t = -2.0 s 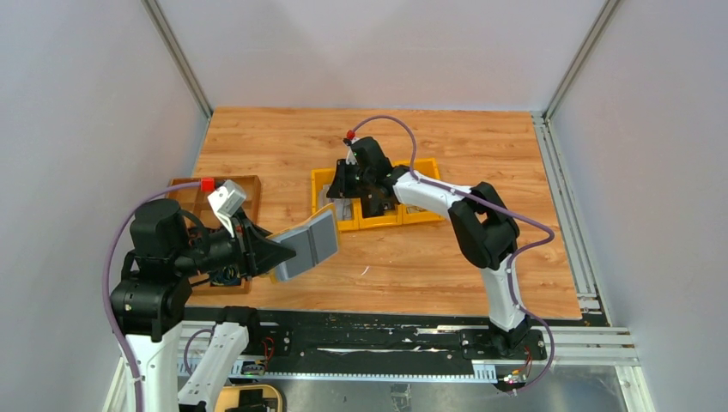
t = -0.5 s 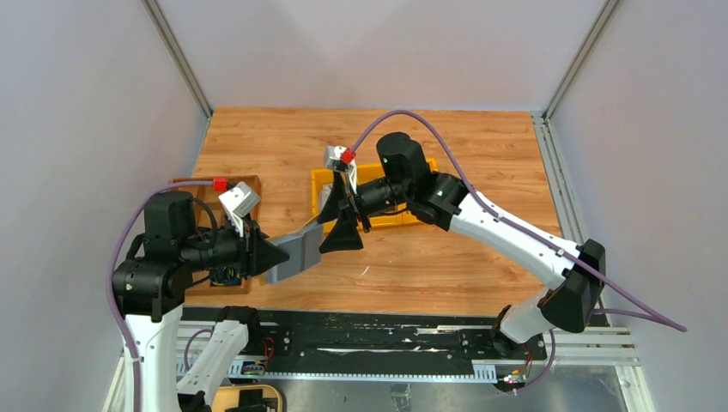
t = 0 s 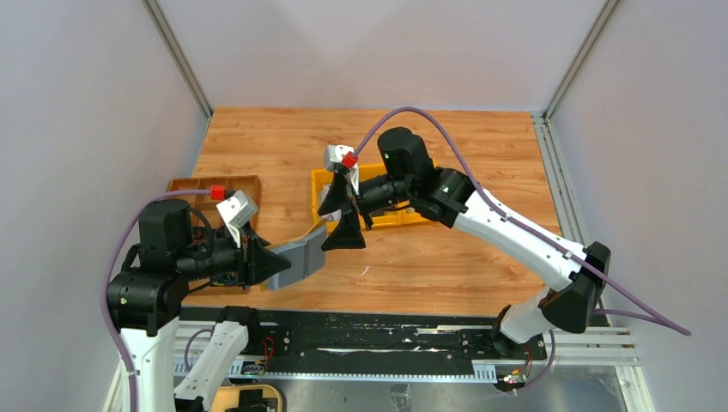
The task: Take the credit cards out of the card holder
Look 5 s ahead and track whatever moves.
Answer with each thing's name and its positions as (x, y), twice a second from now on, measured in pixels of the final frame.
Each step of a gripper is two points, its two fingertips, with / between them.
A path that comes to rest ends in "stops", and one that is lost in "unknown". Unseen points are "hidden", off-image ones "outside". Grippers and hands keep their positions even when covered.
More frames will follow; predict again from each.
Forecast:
robot's left gripper: (289, 259)/(292, 263) (290, 261)/(293, 265) (286, 258)/(289, 263) (281, 255)/(289, 270) (285, 263)/(290, 273) (286, 263)/(290, 274) (286, 268)/(289, 278) (284, 267)/(287, 275) (282, 253)/(293, 282) (293, 268)/(294, 271) (286, 252)/(288, 255)
robot's right gripper: (321, 248)/(317, 216) (304, 264)/(295, 235) (306, 259)/(305, 257) (308, 255)/(307, 253) (311, 255)/(310, 253) (312, 255)/(312, 253) (312, 256)/(312, 253) (313, 259)/(312, 256) (310, 265)/(309, 263) (312, 269)/(310, 262) (335, 212)/(340, 189)

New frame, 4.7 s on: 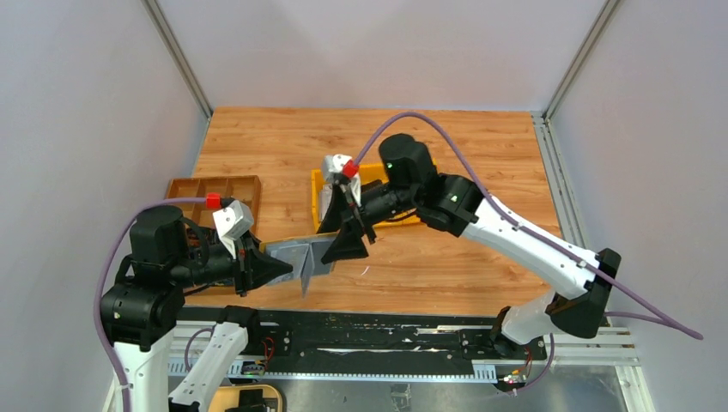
grey and yellow card holder: (299, 258) (294, 242) (296, 231) (297, 231) (298, 232) (299, 231) (299, 231) (300, 233) (301, 232) (303, 230) (306, 237)
silver credit card: (290, 259) (285, 244) (289, 235) (290, 236) (293, 238) (293, 236) (293, 236) (295, 238) (295, 237) (296, 235) (298, 240)
robot's left gripper: (291, 263)/(293, 266) (284, 247)/(286, 250) (293, 238)/(295, 241) (298, 237)/(299, 240) (301, 239)/(302, 242) (301, 238)/(302, 240) (301, 237)/(302, 239) (302, 241)/(303, 243) (302, 238)/(303, 241) (302, 236)/(304, 239) (306, 242)/(306, 245)
robot's right gripper: (321, 260)/(316, 237) (334, 214)/(337, 197) (312, 246)/(313, 234) (307, 244)/(305, 237) (312, 244)/(311, 235) (309, 239)/(309, 231) (308, 238)/(308, 232) (311, 240)/(310, 234) (309, 234)/(309, 231) (307, 233)/(307, 233) (313, 240)/(313, 240)

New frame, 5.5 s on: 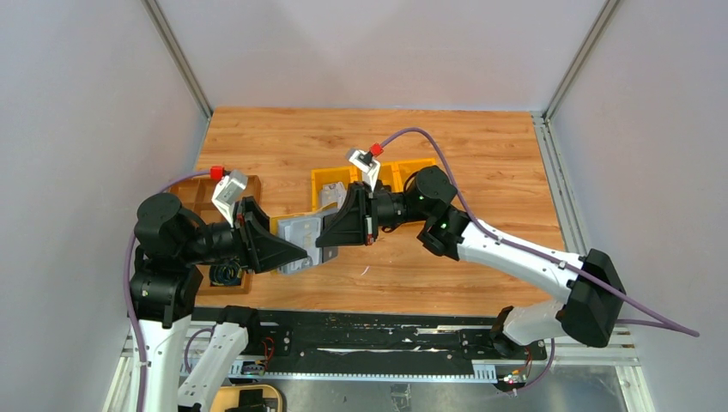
grey and yellow card holder: (305, 240) (308, 241) (308, 240) (305, 229) (300, 228) (285, 213) (287, 219) (294, 230) (294, 228) (292, 219) (290, 209)
silver credit card: (301, 242) (306, 242) (314, 244) (310, 235) (312, 231) (339, 211) (351, 193) (340, 200) stops
robot's left gripper: (306, 244)/(307, 253) (307, 245)/(307, 250) (305, 243)/(305, 248) (302, 234)/(303, 238) (298, 233)/(299, 237) (281, 215)/(285, 217) (278, 219)/(282, 221) (286, 236)/(289, 240) (286, 236)/(288, 241) (282, 229)/(285, 234) (283, 213)/(285, 218)
robot's right gripper: (316, 241)/(316, 241) (322, 243)/(322, 243) (328, 245)/(328, 245) (323, 244)/(320, 238) (319, 238)/(319, 238) (340, 225)/(340, 225) (368, 193)/(368, 193) (327, 202)/(327, 202) (324, 195)/(330, 194) (326, 178)/(341, 171) (343, 213)/(337, 195)

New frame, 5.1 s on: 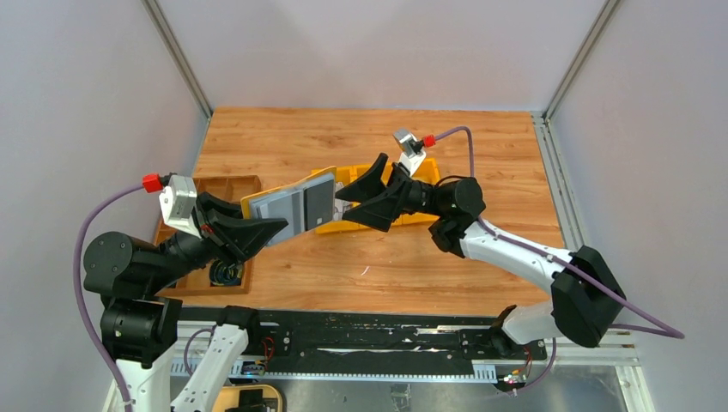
grey and yellow card holder: (290, 208) (293, 210) (298, 230) (303, 255) (302, 272) (293, 267) (294, 251) (300, 238) (303, 242) (317, 269) (318, 262)
robot's left gripper: (283, 214)/(285, 218) (285, 216)/(287, 220) (279, 222)/(295, 246) (285, 232)/(301, 269) (294, 238)/(305, 270) (304, 258)/(304, 260) (298, 231)/(298, 232) (296, 222)/(296, 223) (296, 224)/(308, 250) (308, 249)/(312, 265) (309, 257)/(309, 258)
robot's right gripper: (343, 214)/(335, 196) (325, 223)/(321, 214) (319, 220)/(319, 219) (329, 253)/(329, 252) (318, 266)/(318, 265) (315, 265)/(315, 264) (314, 255)/(314, 243) (315, 230)/(314, 229) (315, 230)/(315, 230) (318, 261)/(318, 260) (317, 261)/(315, 251)

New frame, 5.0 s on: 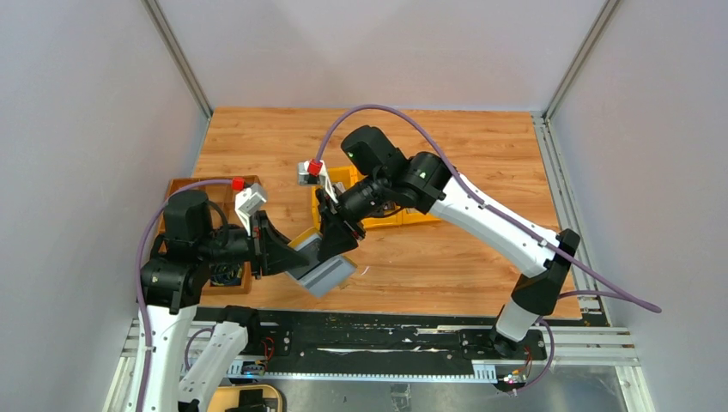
grey and yellow card holder: (318, 263) (317, 255) (321, 257) (324, 262) (314, 242) (306, 221) (306, 215) (308, 213) (306, 212) (309, 214) (311, 218)
robot's left gripper: (309, 258)/(310, 260) (304, 245)/(306, 250) (310, 250)/(311, 259) (310, 253)/(310, 255) (303, 239)/(305, 241) (297, 217)/(299, 218) (300, 212)/(301, 213) (299, 210)/(301, 211) (297, 207)/(298, 209) (299, 212)/(301, 213) (301, 215)/(302, 217)
robot's right gripper: (318, 260)/(316, 252) (320, 251)/(320, 251) (326, 252)/(326, 251) (324, 254)/(324, 253) (325, 223)/(329, 205) (329, 210)/(333, 201) (318, 213)/(318, 208) (309, 217)/(309, 214) (306, 212)/(306, 211) (313, 217)/(313, 217) (320, 219)/(320, 216)

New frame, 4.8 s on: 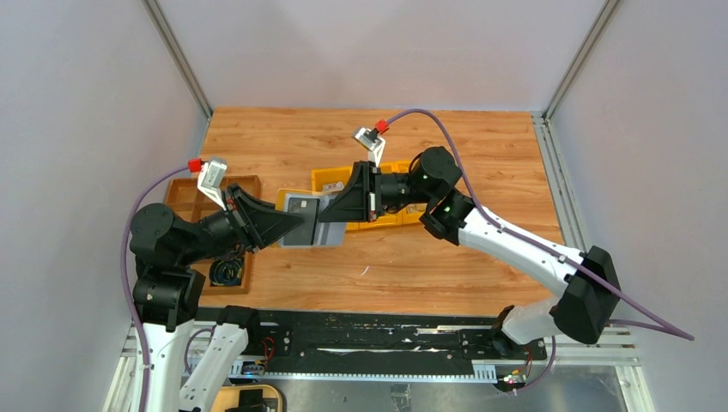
grey and yellow card holder: (312, 220) (310, 215) (309, 212) (308, 215) (305, 219) (303, 214) (303, 210) stops
robot's right gripper: (318, 218)/(318, 218) (316, 219)/(316, 215) (305, 212)/(310, 207) (313, 194)/(327, 189) (316, 195)/(331, 189) (312, 211)/(325, 198) (301, 225)/(308, 219) (307, 216)/(311, 213) (317, 207)/(320, 204) (308, 201)/(310, 200) (309, 200)/(308, 199)

